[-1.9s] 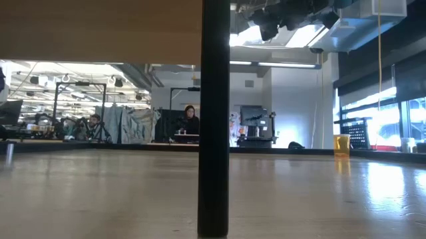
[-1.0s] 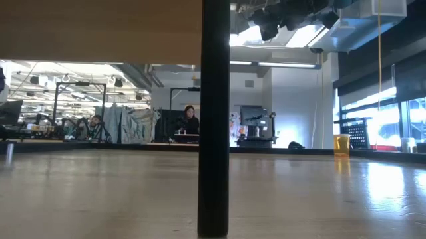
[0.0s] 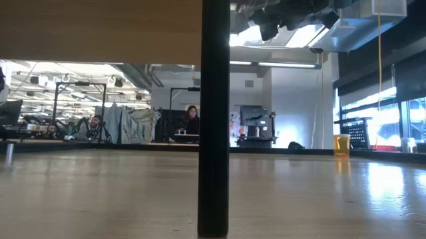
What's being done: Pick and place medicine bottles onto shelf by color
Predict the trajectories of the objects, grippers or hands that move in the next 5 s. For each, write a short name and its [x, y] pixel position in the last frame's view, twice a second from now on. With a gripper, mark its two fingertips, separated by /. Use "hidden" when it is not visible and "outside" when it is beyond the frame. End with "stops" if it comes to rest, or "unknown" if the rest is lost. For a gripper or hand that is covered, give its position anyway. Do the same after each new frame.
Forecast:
right gripper: [248, 19]/[257, 17] [248, 19]/[257, 17] [251, 24]/[261, 22] [251, 25]/[261, 23] [257, 30]/[268, 29] [278, 47]/[290, 47] [300, 63]/[312, 65] [311, 86]/[324, 87] [310, 87]/[323, 88] [306, 87]/[319, 88] [316, 95]/[332, 95]

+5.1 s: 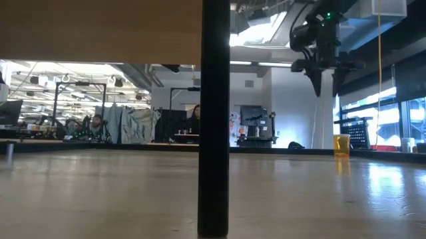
right gripper: [318, 97]/[334, 97] [326, 110]/[351, 108] [326, 127]/[354, 125] [328, 133]/[354, 132] [330, 134]/[353, 134] [329, 138]/[352, 138] [332, 138]/[349, 138] [328, 138]/[347, 139] [326, 138]/[339, 139] [325, 138]/[339, 139] [326, 139]/[345, 139]

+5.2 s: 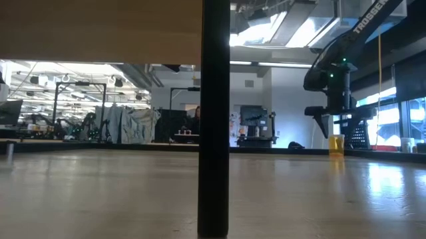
amber pill bottle with white cap: [336, 145] [336, 145] [335, 145] [329, 145] [326, 145] [327, 145] [324, 144] [313, 140] [286, 114] [260, 87] [245, 75]
right gripper: [327, 139]/[347, 139] [328, 139]/[345, 140] [326, 139]/[343, 141] [319, 139]/[337, 141] [316, 139]/[333, 141] [317, 139]/[335, 141] [315, 138]/[332, 140] [305, 133]/[321, 135] [279, 108]/[294, 111] [255, 79]/[269, 84] [242, 66]/[255, 73]

